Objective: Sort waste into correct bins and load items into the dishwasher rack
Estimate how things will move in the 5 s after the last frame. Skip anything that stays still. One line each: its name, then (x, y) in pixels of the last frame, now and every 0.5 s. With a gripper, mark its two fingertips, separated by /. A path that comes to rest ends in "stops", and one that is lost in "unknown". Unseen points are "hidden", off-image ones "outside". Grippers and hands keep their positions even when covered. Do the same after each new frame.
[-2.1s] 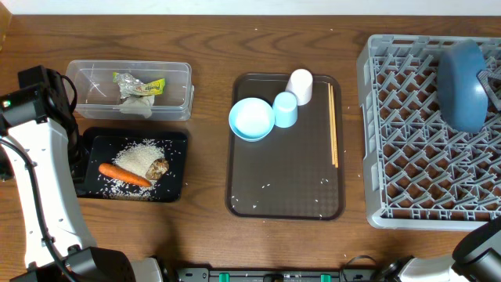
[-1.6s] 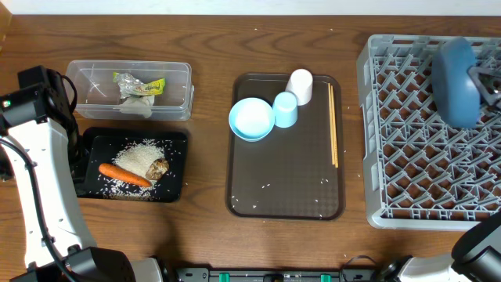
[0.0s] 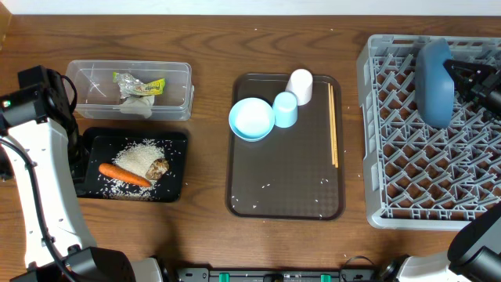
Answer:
dark blue plate: (434, 84) (445, 86) (454, 89) stops
robot's right gripper: (447, 63)/(447, 63) (472, 63)/(471, 64) (489, 59)/(485, 75) (496, 55)/(498, 76) outside (460, 64)/(460, 64) (460, 76)/(460, 76) (467, 81)/(467, 81) (462, 88)/(462, 88) (473, 84)/(473, 84) (489, 91)/(489, 91)

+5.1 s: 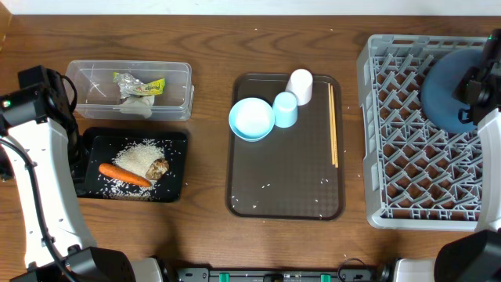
dark blue plate: (457, 91) (466, 107) stops
robot's right gripper: (490, 92)/(490, 92) (482, 94)/(482, 94) (448, 78)/(464, 86) (340, 65)/(376, 68) (273, 97)/(304, 89) (274, 100)/(305, 96) (272, 111)/(302, 110) (274, 107)/(303, 107) (273, 103)/(301, 103) (277, 103)/(297, 104) (281, 108)/(299, 108)

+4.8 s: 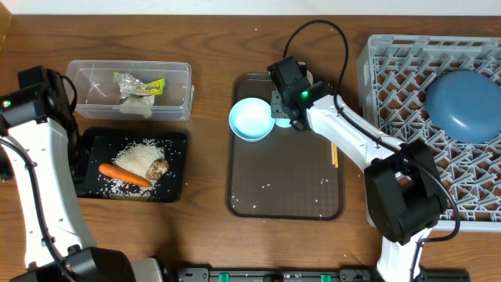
light blue cup: (285, 110) (294, 121) (314, 114) (413, 99) hidden hidden hidden hidden hidden hidden hidden
robot's right gripper: (279, 104)/(297, 104) (289, 115)/(307, 115) (315, 103)/(335, 105) (423, 83)/(443, 93) outside outside outside outside (407, 39)/(450, 54) (299, 41)/(336, 34) (285, 64)/(318, 56)

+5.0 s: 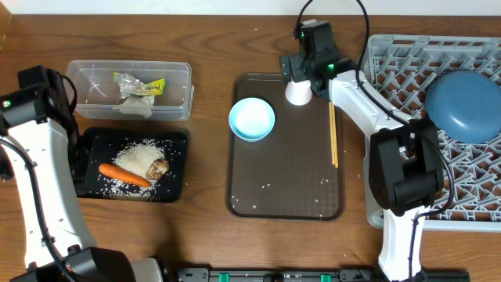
white cup: (299, 87) (299, 87) (299, 87) (299, 87) (297, 88) (297, 86) (329, 64) (419, 81) (499, 104) hidden hidden
robot's right gripper: (285, 64)/(318, 56) (280, 81)/(313, 73) (281, 84)/(314, 77) (285, 83)/(310, 78) (287, 83)/(308, 79) (289, 81)/(308, 78) (318, 51)/(339, 50) (452, 59)/(474, 69) outside outside outside

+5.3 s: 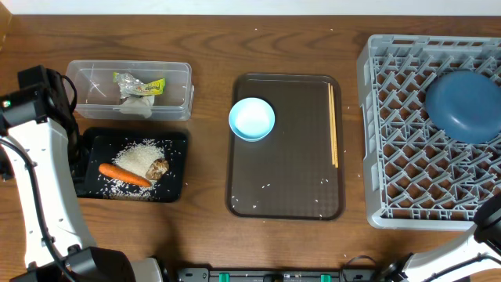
robot's right gripper: outside outside (454, 22)/(487, 42) (314, 62)/(349, 66) (292, 108)/(325, 111) (305, 113)/(336, 117) (302, 129)/(332, 131) (302, 131)/(330, 133) (312, 131)/(324, 133) (318, 135)/(324, 136) (321, 135)/(321, 135)

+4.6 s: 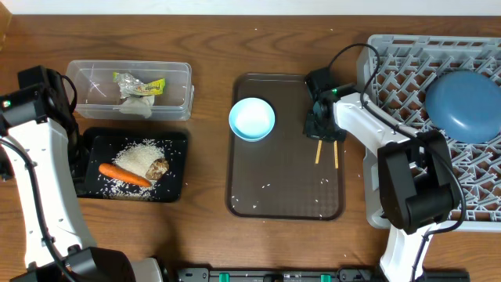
wooden chopstick: (323, 123) (322, 123) (328, 119) (353, 94) (404, 83) (402, 78) (395, 87) (379, 108) (380, 109) hidden (380, 109)
robot's right gripper: (319, 135)/(323, 136) (321, 136)/(321, 136) (326, 130)/(326, 130) (356, 108)/(356, 108) (405, 100)/(405, 100) (398, 96)/(398, 96) (396, 98)/(396, 98) (384, 98)/(404, 101) (360, 94)/(385, 98) (313, 112)/(341, 114) (312, 131)/(338, 135)

